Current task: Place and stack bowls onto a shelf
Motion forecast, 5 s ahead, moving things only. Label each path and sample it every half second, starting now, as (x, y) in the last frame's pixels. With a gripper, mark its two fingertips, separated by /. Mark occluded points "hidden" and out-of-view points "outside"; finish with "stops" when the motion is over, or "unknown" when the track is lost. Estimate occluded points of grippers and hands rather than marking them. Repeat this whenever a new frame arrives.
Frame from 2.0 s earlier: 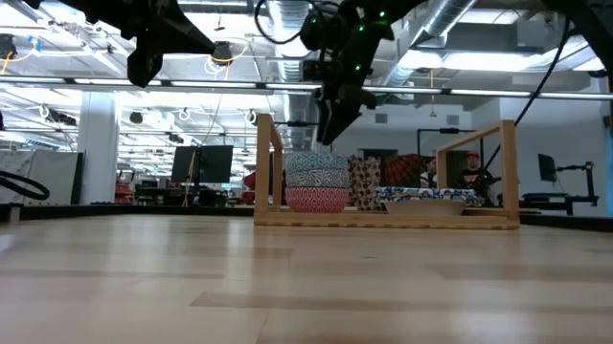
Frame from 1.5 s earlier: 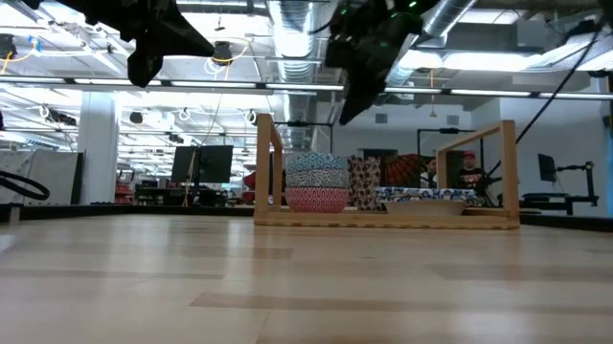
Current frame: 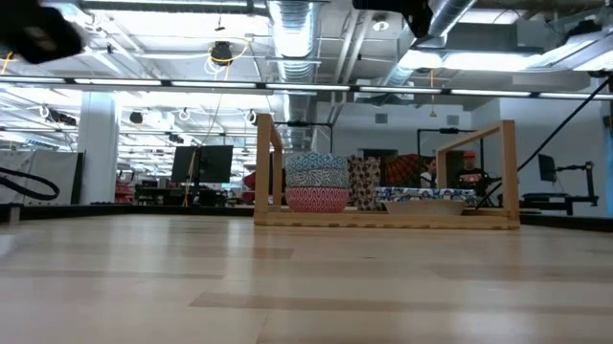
white bowl with blue patterned rim: hidden hidden (70, 204) (240, 215) (262, 217) (262, 217) (257, 217) (252, 211) (332, 211) (421, 175) (413, 176)
robot's left gripper: outside outside (47, 254)/(47, 254) (280, 162)/(280, 162) outside outside outside (176, 5)/(176, 5) (178, 8)/(178, 8) stops
robot's right gripper: outside/(356, 2) (357, 1)/(358, 14) (356, 4)/(358, 16) outside/(364, 4) (366, 8)/(370, 45) (360, 113)/(389, 147) (335, 164)/(371, 191) (320, 206)/(359, 227) (398, 194)/(398, 195) (479, 173)/(479, 173) (454, 171)/(455, 171)

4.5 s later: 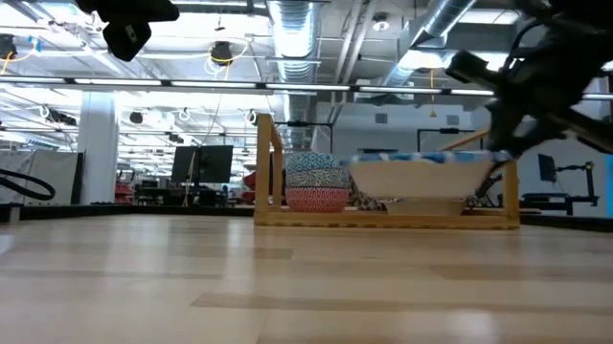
white bowl with blue patterned rim: (421, 175) (413, 176) (415, 176) (426, 179) (435, 195) stops
wooden shelf: (387, 176) (388, 176) (398, 175) (408, 173) (410, 173) (410, 173) (410, 173) (410, 173) (409, 173) (396, 174) (390, 174)
robot's left gripper: (179, 13)/(179, 13) (179, 12)/(179, 12) (179, 12)/(179, 12) (179, 12)/(179, 12) (179, 13)/(179, 13) (179, 12)/(179, 12) (259, 28)/(259, 28) (362, 78)/(362, 78) (333, 145)/(333, 145) (279, 140)/(279, 140) (269, 90)/(269, 90)
robot's right gripper: (479, 173)/(479, 173) (454, 171)/(455, 171) (449, 173)/(451, 174) (452, 174)/(455, 176) (443, 177)/(463, 188) (414, 148)/(438, 157) (401, 107)/(401, 108) (440, 57)/(441, 58) (452, 45)/(453, 45) (448, 51)/(448, 52) (472, 56)/(472, 56)

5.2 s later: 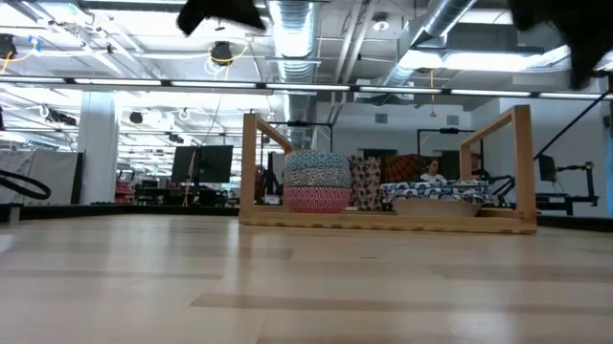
robot's left gripper: (265, 34)/(265, 34) outside outside outside (178, 4)/(178, 4) (150, 29)/(150, 29) (153, 94)/(153, 94) (155, 86)/(155, 86) stops
robot's right gripper: (568, 88)/(568, 88) (542, 117)/(542, 117) (514, 125)/(514, 125) (442, 67)/(442, 67) (422, 52)/(422, 52) (429, 44)/(429, 45) (475, 59)/(475, 60) (486, 82)/(486, 82) (493, 76)/(493, 77) (502, 84)/(499, 87) (502, 84)/(499, 87)

